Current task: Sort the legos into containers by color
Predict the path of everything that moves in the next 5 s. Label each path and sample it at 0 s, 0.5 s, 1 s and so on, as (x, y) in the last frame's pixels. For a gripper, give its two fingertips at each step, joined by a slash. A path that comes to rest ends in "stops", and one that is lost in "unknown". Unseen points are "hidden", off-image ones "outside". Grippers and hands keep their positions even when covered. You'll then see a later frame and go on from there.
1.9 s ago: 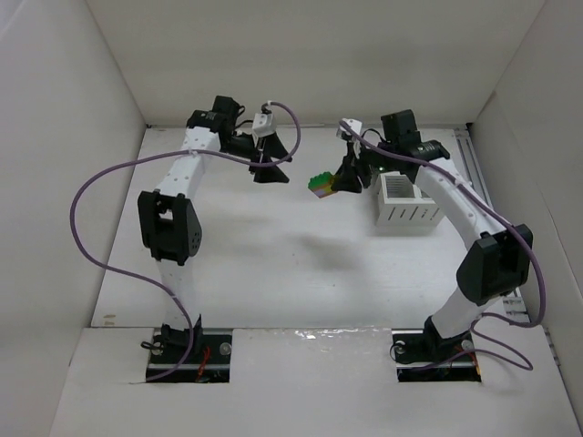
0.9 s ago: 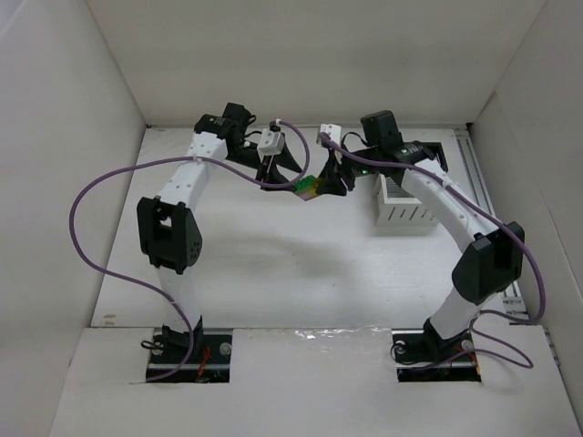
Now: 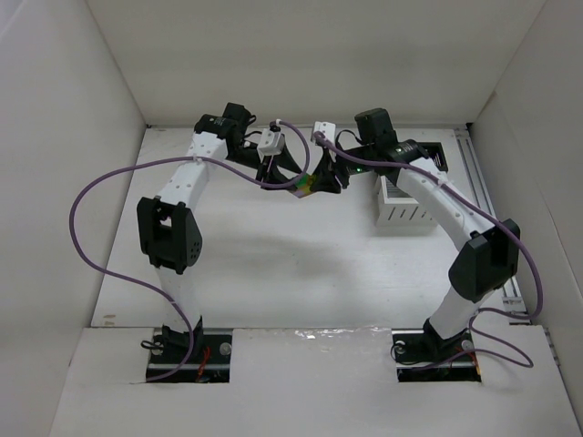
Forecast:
dark green lego brick: (299, 180) (298, 179) (298, 178) (295, 176) (283, 170) (282, 166) (282, 166) (282, 165) (284, 167) stops
orange lego plate: (302, 186) (301, 185) (301, 184) (298, 182) (285, 175) (283, 172) (284, 172) (284, 171) (286, 173) stops
lavender lego brick: (299, 192) (298, 192) (298, 191) (295, 189) (306, 191) (316, 197) (313, 209) (310, 220) stops
lime green lego brick: (309, 188) (308, 187) (307, 186) (304, 184) (316, 185) (325, 194) (321, 212) (317, 230) stops
orange lego plate: (307, 193) (307, 192) (306, 191) (303, 190) (315, 193) (323, 200) (316, 214) (309, 228) stops
robot's left gripper: (302, 174)/(298, 188) (302, 174)/(298, 188) (302, 175)/(298, 188) (300, 175)/(298, 184) (283, 164)/(282, 173) (286, 157)/(285, 166) (286, 160)/(285, 168) (285, 161)/(284, 169) (285, 165)/(284, 172) (291, 167)/(289, 175) (291, 168)/(289, 176)
robot's right gripper: (310, 188)/(311, 178) (309, 187)/(311, 178) (309, 186)/(310, 176) (308, 186)/(309, 176) (317, 189)/(320, 180) (330, 201)/(333, 192) (309, 215)/(314, 200) (288, 166)/(294, 151) (287, 175)/(292, 159) (289, 179)/(292, 166) (289, 179)/(291, 171)

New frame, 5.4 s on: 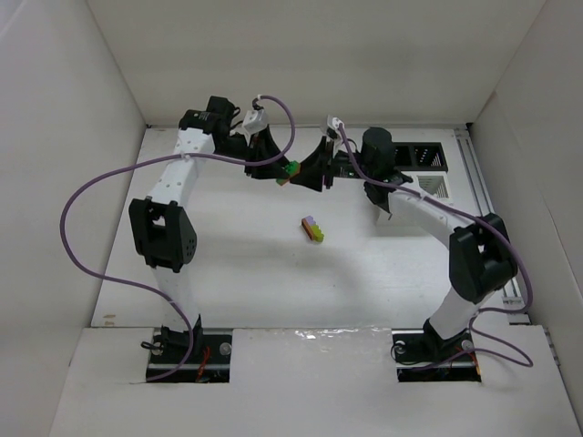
dark green lego brick: (288, 169) (294, 148) (323, 131) (368, 123) (383, 125) (392, 128) (398, 130) (402, 137) (400, 138) hidden hidden
orange lego plate: (290, 176) (342, 162) (396, 158) (433, 172) (434, 186) hidden hidden hidden hidden hidden hidden
robot's left gripper: (291, 167)/(289, 174) (281, 153)/(282, 161) (322, 123)/(327, 130) (373, 122)/(378, 129) (381, 123)/(387, 129) (389, 119)/(394, 124) (396, 121)/(402, 127) (401, 133)/(407, 139) (396, 135)/(402, 141) (391, 129)/(406, 143) (368, 107)/(383, 118)
robot's right gripper: (291, 179)/(293, 171) (320, 179)/(323, 172) (396, 158)/(404, 153) (432, 176)/(443, 174) (433, 185)/(443, 184) (426, 181)/(442, 180) (417, 159)/(448, 159) (422, 153)/(455, 156) (423, 157)/(455, 160) (422, 160)/(454, 163) (410, 169)/(439, 168)

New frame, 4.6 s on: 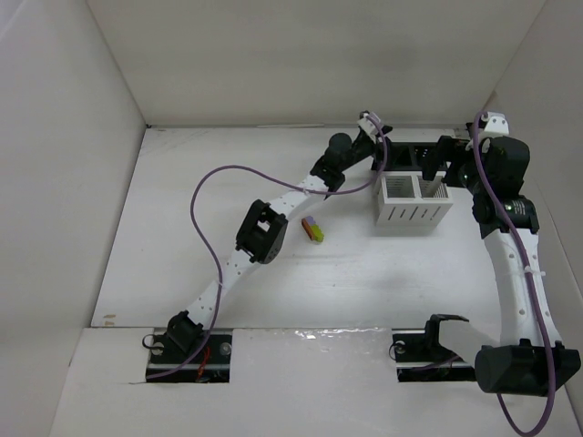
lavender lego brick: (310, 221) (310, 221) (310, 221) (310, 221) hidden (310, 221) hidden hidden (317, 185) (307, 184) (303, 186)
lime green lego brick: (317, 232) (317, 232) (317, 232) (317, 232) (317, 232) (317, 232) (317, 232) hidden (327, 191) (318, 188) (314, 188)
orange lego plate: (308, 229) (308, 229) (308, 229) (308, 229) (308, 229) (308, 229) (307, 227) (313, 209) (317, 192) (308, 192) (306, 193)
robot's left gripper: (392, 128)/(406, 143) (333, 82)/(350, 91) (204, 93)/(229, 97) (199, 137)/(224, 138) (196, 137)/(222, 138) (192, 137)/(218, 138) (197, 139)/(222, 140) (226, 151)/(245, 155) (263, 149)/(274, 158) (276, 171)/(282, 182) (290, 179)/(292, 192)
robot's right gripper: (422, 160)/(454, 163) (399, 174)/(427, 170) (325, 215)/(335, 196) (302, 234)/(315, 217) (299, 230)/(319, 217) (304, 232)/(322, 222) (312, 237)/(320, 232) (319, 197)/(327, 190) (326, 206)/(332, 195) (317, 195)/(322, 183) (314, 196)/(319, 183)

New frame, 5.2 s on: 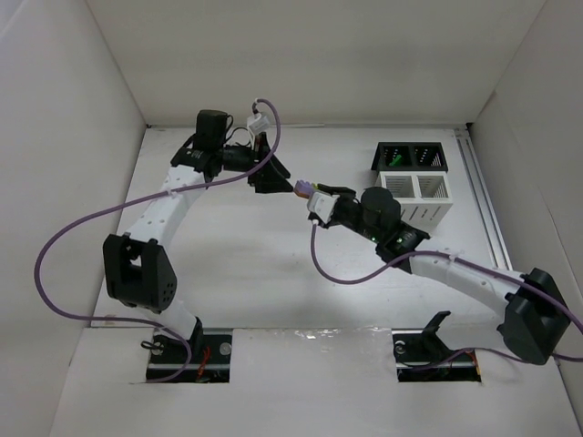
lavender lego brick: (302, 187) (302, 184) (302, 184) (302, 182) (300, 189) (301, 198) (305, 204) (308, 203) (308, 202) (308, 201) (311, 191)
lime green lego brick: (313, 188) (312, 187) (312, 187) hidden (312, 196) (314, 202) (318, 209) stops
orange lego plate: (305, 194) (304, 192) (304, 192) (304, 191) (303, 199) (304, 207) stops
robot's left gripper: (292, 176)/(294, 188) (299, 179)/(301, 190) (301, 179)/(302, 187) (302, 180)/(304, 185) (303, 179)/(305, 185) (301, 190)/(300, 199) (303, 197)/(302, 207) (309, 200)/(308, 209) (310, 198)/(309, 208) (310, 197)/(309, 206) (314, 185)/(314, 193)
robot's right gripper: (312, 197)/(317, 185) (308, 195)/(312, 183) (306, 194)/(311, 182) (308, 193)/(313, 181) (319, 200)/(335, 170) (341, 191)/(342, 173) (332, 224)/(328, 202) (320, 214)/(321, 191) (318, 218)/(318, 198) (316, 211)/(316, 201) (312, 216)/(312, 206)

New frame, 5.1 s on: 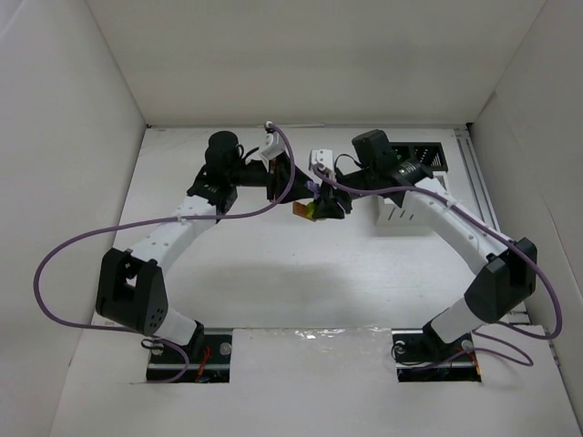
lavender lego brick: (312, 188) (320, 176) (367, 165) (391, 171) (393, 185) (395, 193) (395, 195) hidden hidden hidden hidden
lime green lego brick: (315, 210) (366, 203) (408, 200) (425, 211) (425, 207) (425, 194) (419, 181) (402, 176) (393, 169) (392, 163) (395, 159)
orange lego plate: (304, 211) (356, 200) (402, 195) (420, 203) (423, 200) (423, 187) (416, 173) (398, 167) (388, 158) (387, 151) (384, 148)
robot's left gripper: (314, 184)/(314, 193) (311, 166)/(315, 174) (367, 164)/(371, 171) (396, 166)/(399, 173) (394, 176)/(400, 184) (389, 168)/(399, 180) (378, 139)/(381, 149) (388, 155)/(391, 165) (388, 151)/(392, 159) (389, 149)/(393, 155) (386, 145)/(388, 146)
robot's right gripper: (313, 215)/(313, 205) (361, 207)/(365, 197) (408, 205)/(417, 198) (420, 214)/(431, 210) (421, 209)/(432, 206) (420, 197)/(432, 194) (415, 182)/(425, 179) (391, 178)/(401, 174) (387, 174)/(398, 171) (389, 166)/(400, 162) (383, 161)/(395, 157)

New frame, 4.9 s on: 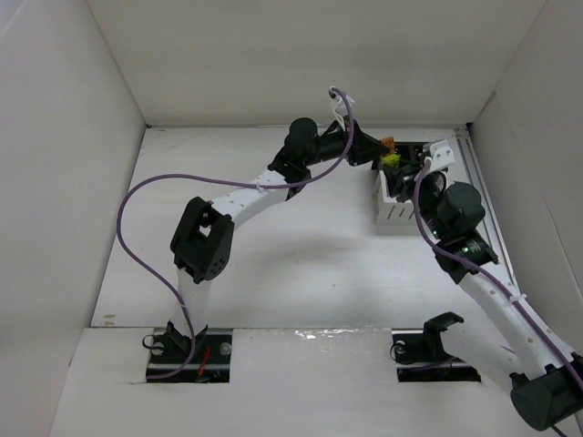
lime green lego brick: (391, 160) (415, 152) hidden hidden hidden (423, 162) hidden hidden hidden hidden (423, 162)
orange lego plate: (386, 147) (375, 148) (354, 141) (350, 141) (358, 141) (386, 149) (431, 171) (434, 169) (435, 183) (432, 188) (429, 193)
robot's left gripper: (387, 147)/(389, 148) (373, 144)/(376, 145) (354, 139)/(357, 139) (349, 137)/(352, 139) (352, 138)/(355, 139) (382, 148)/(384, 149) (428, 167)/(430, 169) (433, 166)/(435, 168) (430, 164)/(435, 170) (421, 150)/(432, 161) (282, 71)/(312, 77)
robot's right gripper: (385, 163)/(396, 159) (410, 154)/(422, 151) (435, 142)/(446, 143) (425, 137)/(435, 138) (418, 139)/(441, 142) (434, 103)/(463, 106) (439, 116)/(467, 116) (436, 123)/(464, 124) (435, 122)/(463, 124) (435, 116)/(462, 119) (376, 107)/(398, 107)

